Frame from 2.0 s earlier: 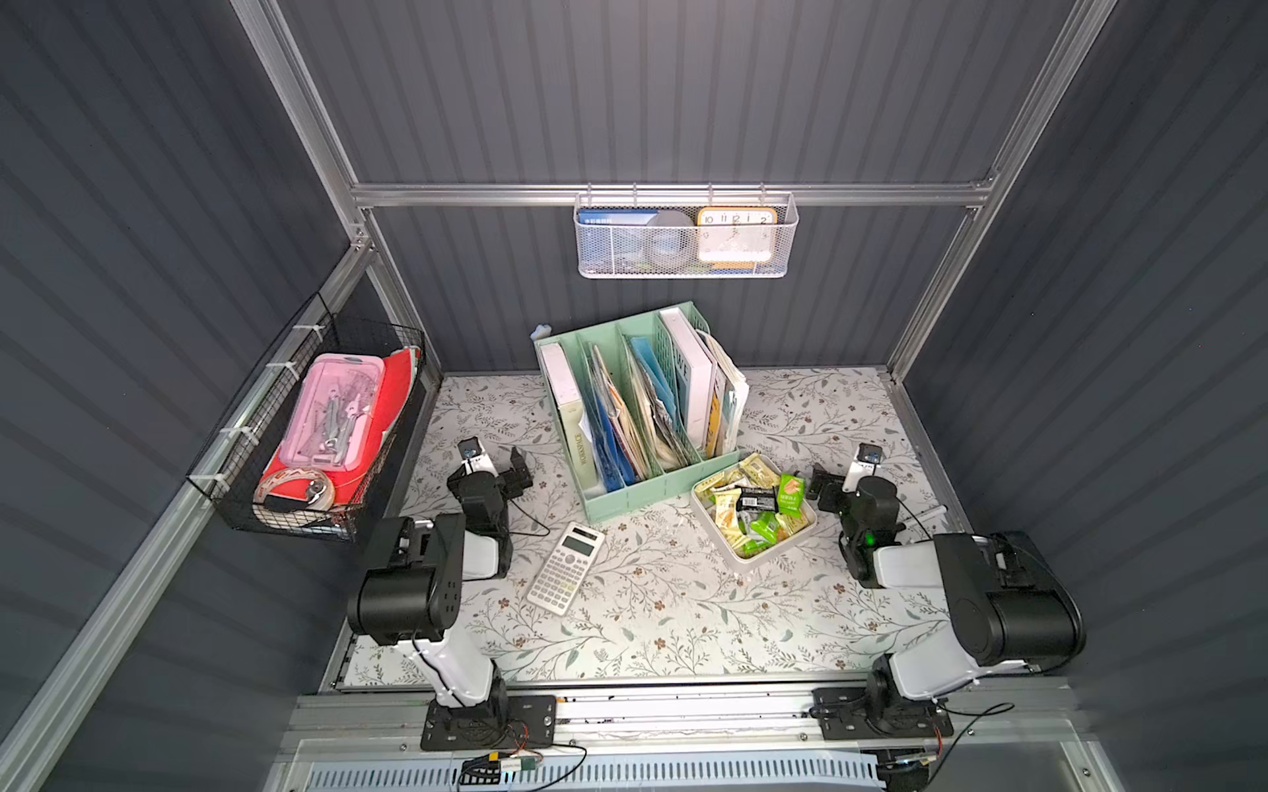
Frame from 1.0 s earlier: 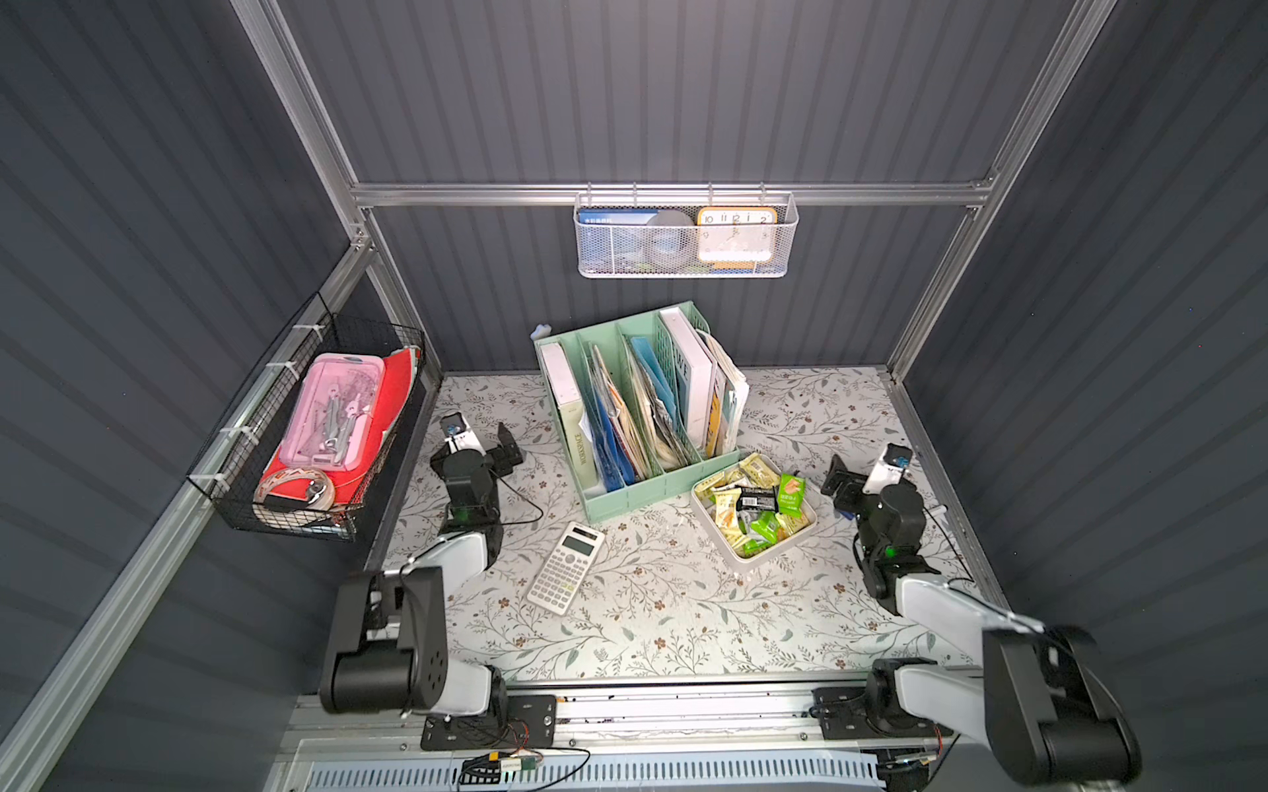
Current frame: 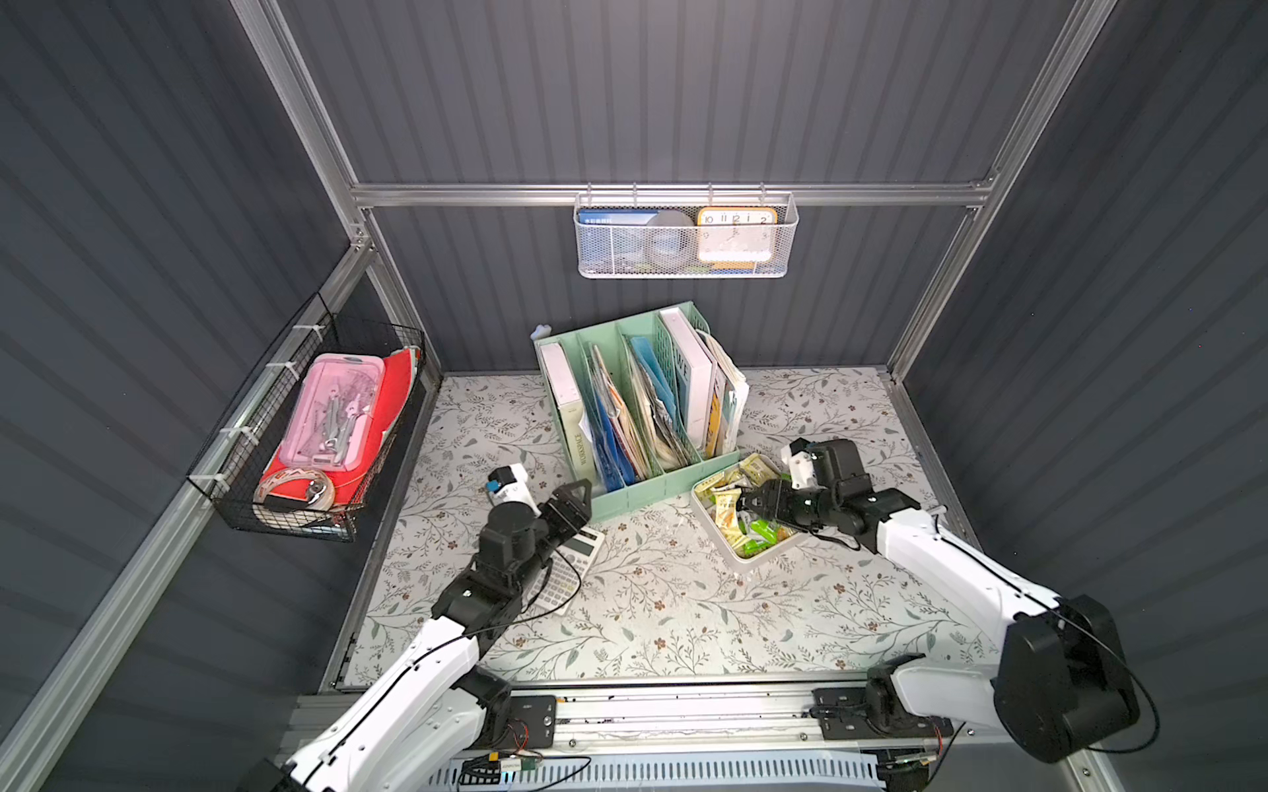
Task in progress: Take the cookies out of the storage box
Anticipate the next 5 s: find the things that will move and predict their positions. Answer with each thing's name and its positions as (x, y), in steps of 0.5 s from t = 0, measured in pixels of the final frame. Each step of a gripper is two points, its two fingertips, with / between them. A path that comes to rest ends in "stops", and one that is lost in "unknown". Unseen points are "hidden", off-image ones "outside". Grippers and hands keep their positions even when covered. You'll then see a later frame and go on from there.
yellow cookie packet: (727, 513) (727, 513) (727, 512) (723, 509) (698, 542) (672, 578) stops
mint green file organizer: (642, 412) (642, 412) (642, 412) (642, 412) (642, 412) (642, 412) (642, 412) (642, 412) (642, 412) (637, 410) (616, 410)
left gripper: (584, 481)/(588, 499) (658, 499)/(664, 513) (665, 493)/(669, 509) (656, 490)/(662, 506) (623, 500)/(634, 515) (612, 513)/(624, 529) (626, 511)/(636, 527) (643, 503)/(651, 521) (654, 497)/(662, 515) (654, 497)/(662, 515) (683, 502)/(691, 520)
right gripper: (745, 493)/(743, 509) (737, 489)/(737, 505) (731, 487)/(735, 499) (728, 485)/(732, 495) (705, 518)/(709, 526) (678, 554)/(685, 566) (724, 504)/(729, 520) (770, 455)/(776, 472) (746, 424)/(754, 440) (738, 425)/(737, 443) (715, 424)/(724, 442)

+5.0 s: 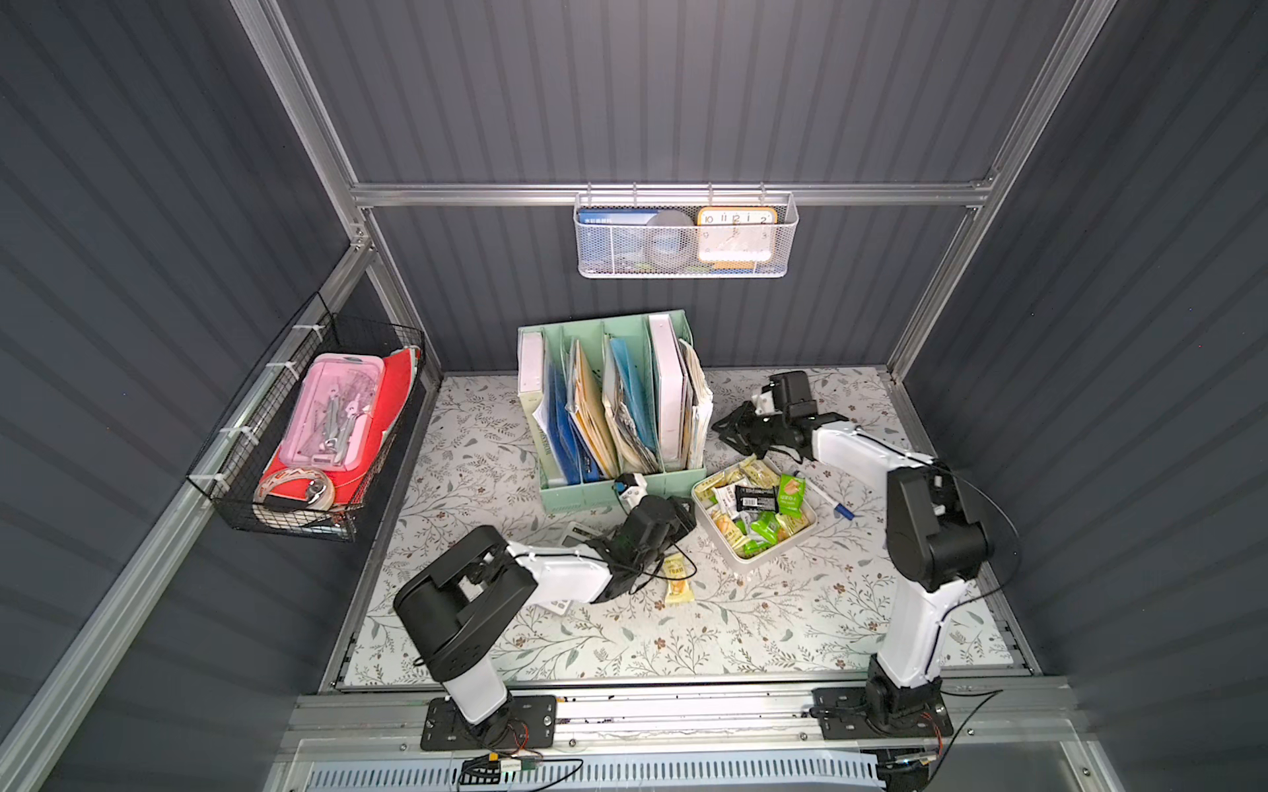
black cookie packet: (757, 501) (760, 500) (771, 496) (779, 494) (779, 496) (779, 497) (779, 497) (779, 497) (780, 490) (769, 502) (740, 534)
left gripper: (685, 503)/(693, 521) (710, 498)/(717, 514) (728, 493)/(732, 509) (726, 498)/(731, 514) (686, 514)/(694, 531) (656, 522)/(666, 540) (648, 515)/(658, 533) (645, 512)/(655, 530) (638, 512)/(649, 530) stops
right gripper: (713, 424)/(723, 442) (790, 443)/(800, 461) (808, 486)/(812, 504) (794, 501)/(795, 519) (777, 496)/(787, 515) (763, 492)/(780, 511) (762, 492)/(779, 508) (766, 495)/(781, 506) (768, 487)/(782, 498) (762, 495)/(772, 510) (738, 523)/(744, 542)

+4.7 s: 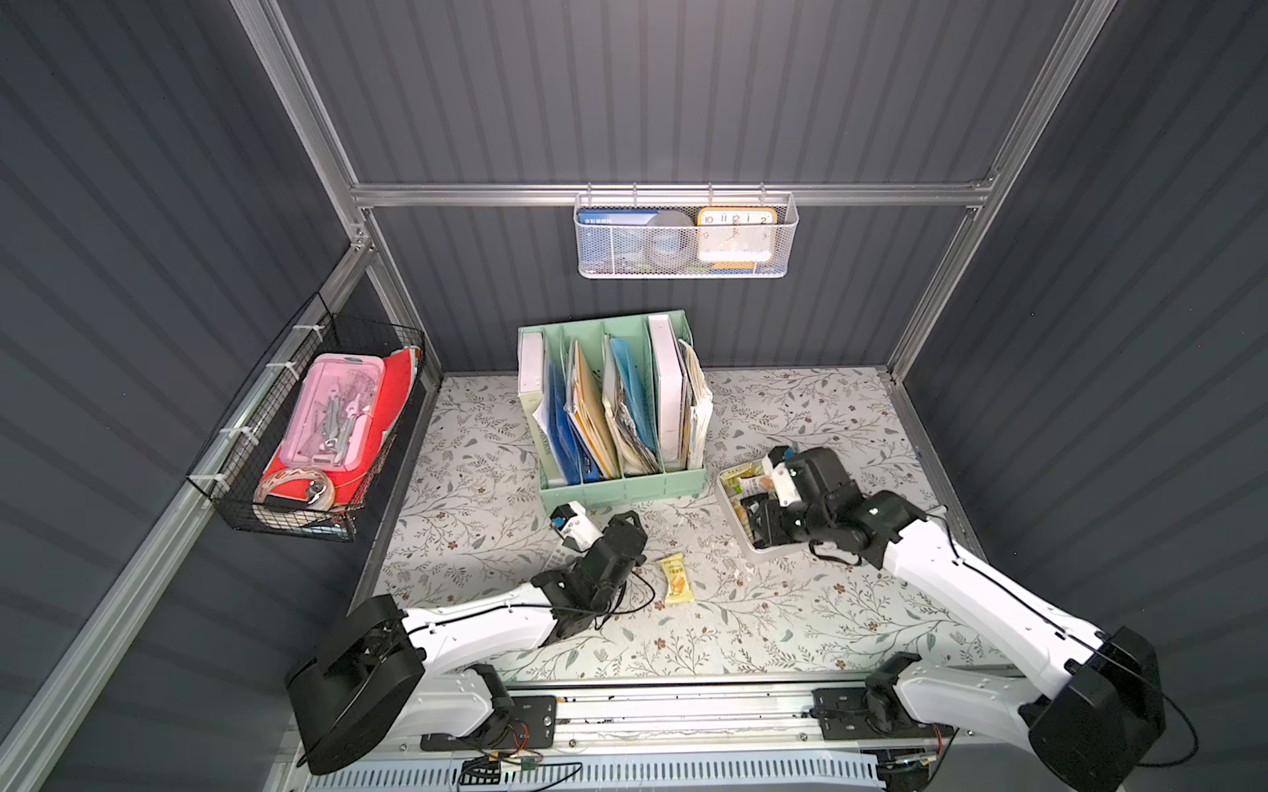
black cookie packet: (759, 519) (724, 547) (702, 566) stops
left gripper: (634, 515)/(646, 533) (632, 520)/(642, 537) (655, 517)/(665, 536) (727, 503)/(736, 523) (767, 493)/(776, 512) (761, 487)/(768, 505) (756, 485)/(762, 502) (753, 489)/(759, 503) (751, 493)/(757, 505) (719, 501)/(725, 513) (705, 513)/(711, 525)
right gripper: (757, 509)/(763, 527) (721, 536)/(727, 555) (724, 535)/(730, 558) (796, 498)/(797, 528) (825, 503)/(823, 535) (822, 504)/(820, 536) stops

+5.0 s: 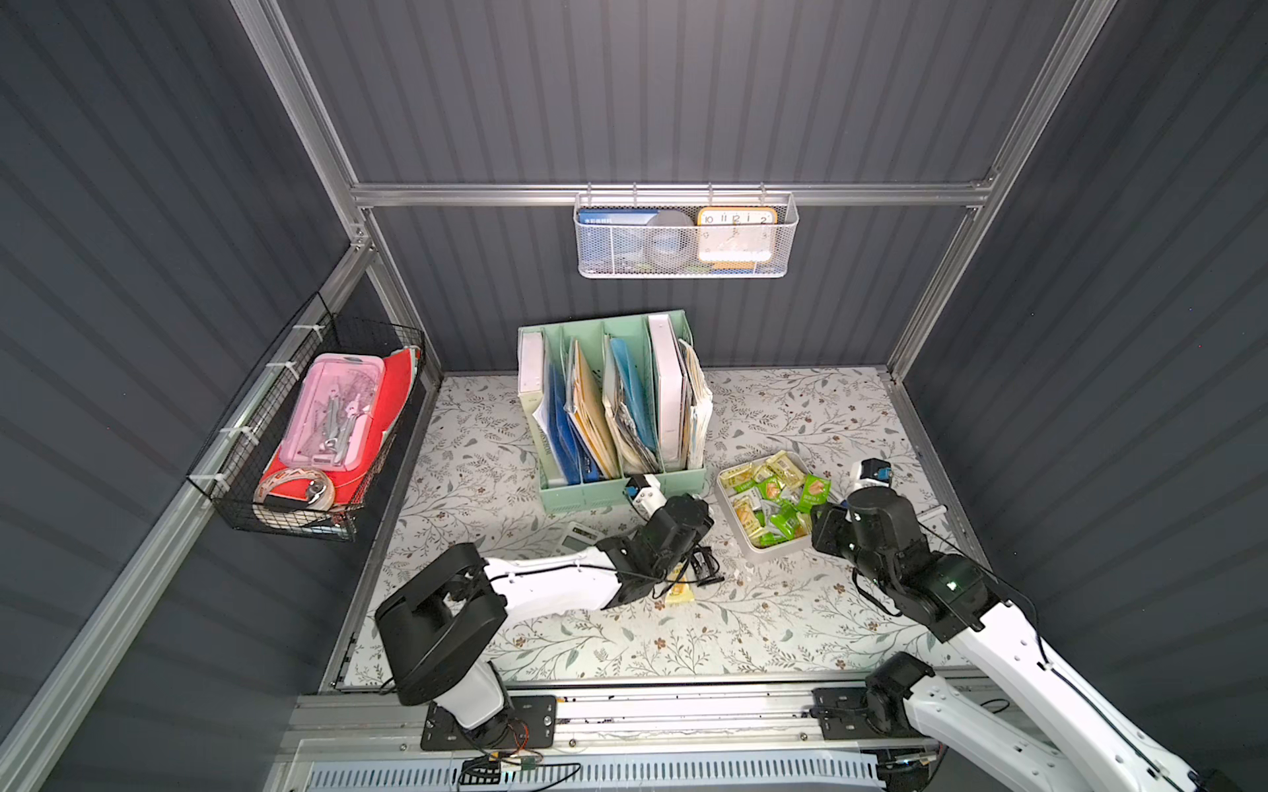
left gripper: (705, 513)/(711, 525) (710, 518)/(716, 528) (697, 517)/(705, 532) (700, 507)/(708, 523) (697, 492)/(705, 508) (689, 490)/(697, 507) (681, 492)/(689, 510) (677, 492)/(685, 510) stops
right gripper: (814, 507)/(814, 539) (816, 509)/(816, 540) (812, 509)/(812, 541) (801, 509)/(799, 539) (783, 491)/(779, 516) (775, 493)/(784, 520) (773, 499)/(791, 527) (776, 502)/(792, 527) (780, 505)/(790, 523) (785, 502)/(793, 517) (772, 501)/(781, 515)

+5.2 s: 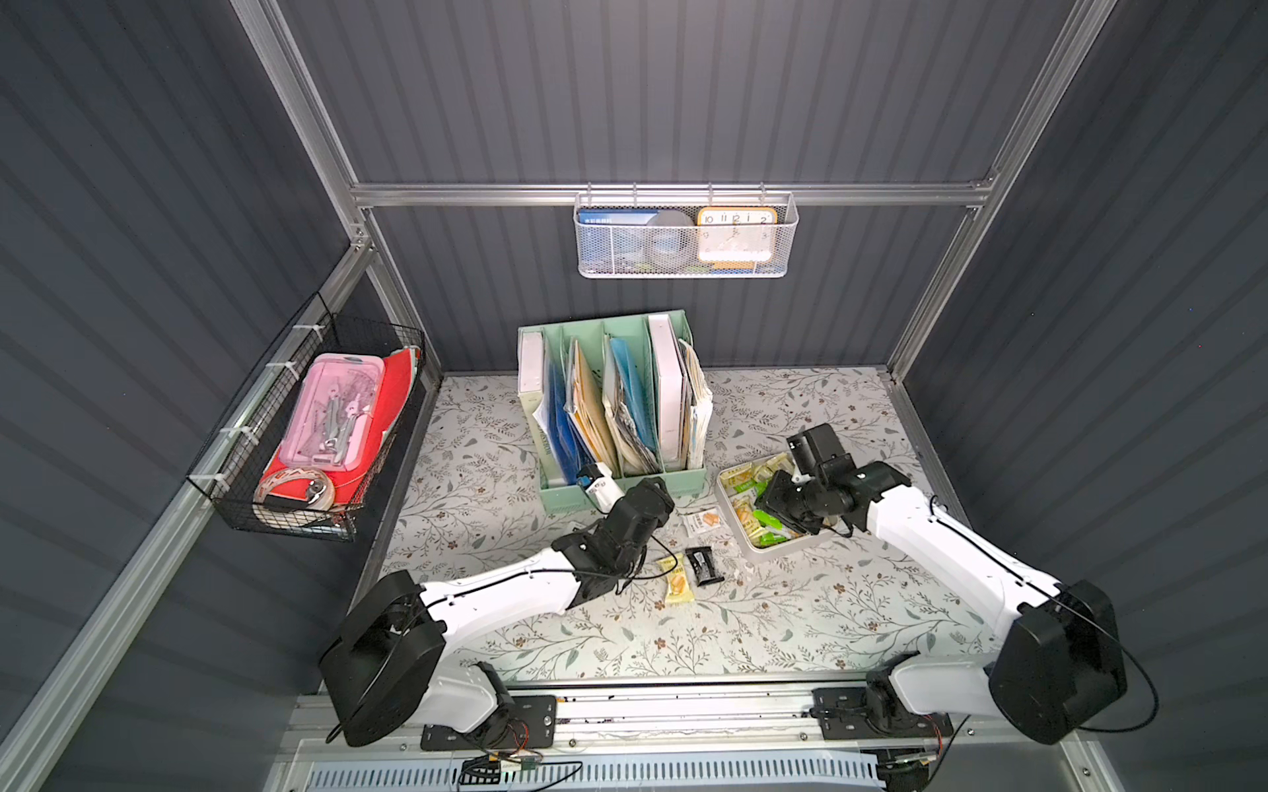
green cookie packet: (771, 513) (735, 554) (668, 572) hidden (638, 580) stops
left gripper: (664, 487)/(674, 505) (642, 485)/(652, 505) (586, 491)/(600, 510) (556, 502)/(574, 520) (551, 507)/(570, 525) (567, 504)/(583, 523) (596, 495)/(608, 517) (703, 495)/(711, 517) (759, 489)/(767, 509) (777, 487)/(780, 511) (782, 489)/(783, 512)
right gripper: (763, 501)/(773, 515) (733, 543)/(737, 558) (658, 562)/(667, 575) (625, 575)/(641, 581) (622, 580)/(644, 585) (662, 552)/(682, 563) (731, 501)/(743, 525) (812, 493)/(810, 515) (832, 501)/(822, 525) (835, 509)/(826, 533) (836, 511)/(826, 535)

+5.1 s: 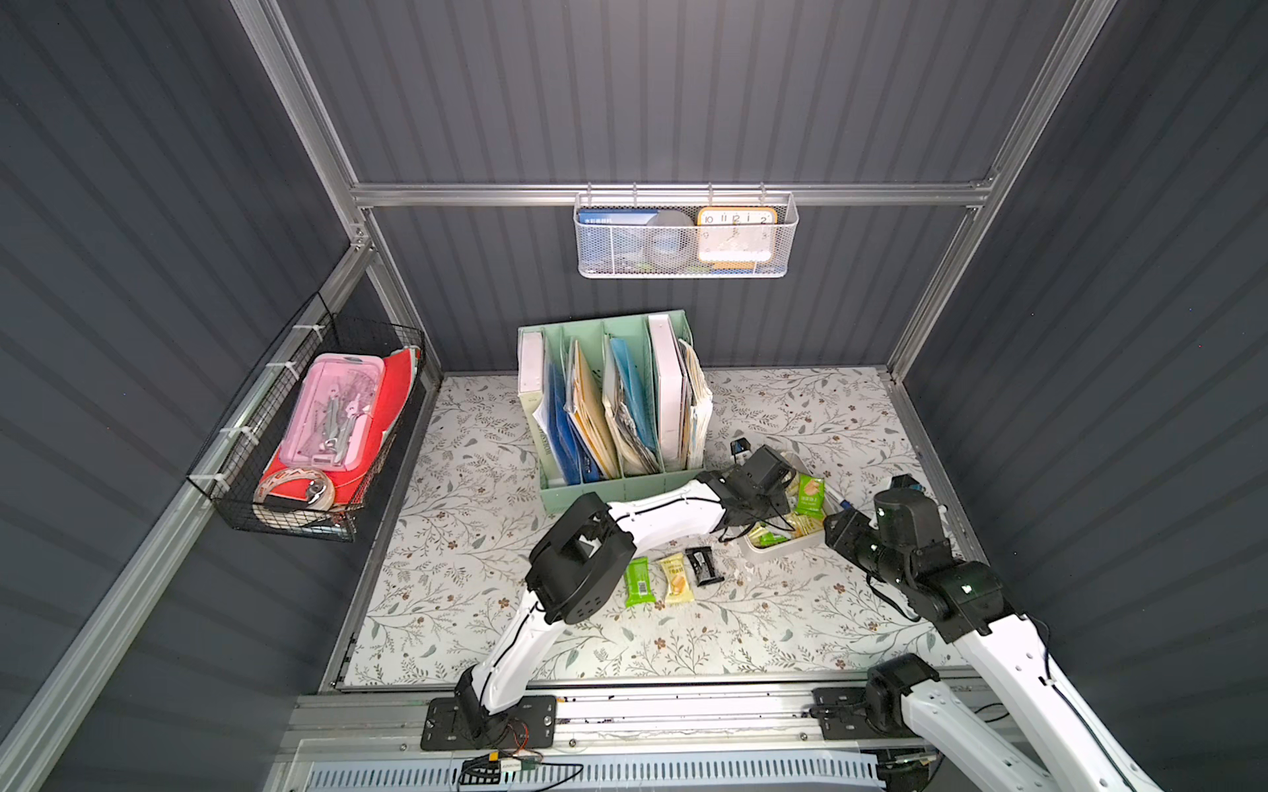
white cookie packet: (775, 517) (775, 517) (775, 517) (775, 517) (775, 517) (775, 516) (775, 513) (739, 525) (739, 540) (733, 544) (731, 550)
left gripper: (783, 489)/(783, 513) (783, 492)/(780, 515) (783, 496)/(779, 517) (787, 502)/(783, 517) (787, 505)/(783, 517) (783, 502)/(779, 514) (773, 499)/(771, 511) (731, 517)/(731, 529) (727, 532)/(729, 544) (726, 533)/(724, 548) (727, 529)/(721, 552)

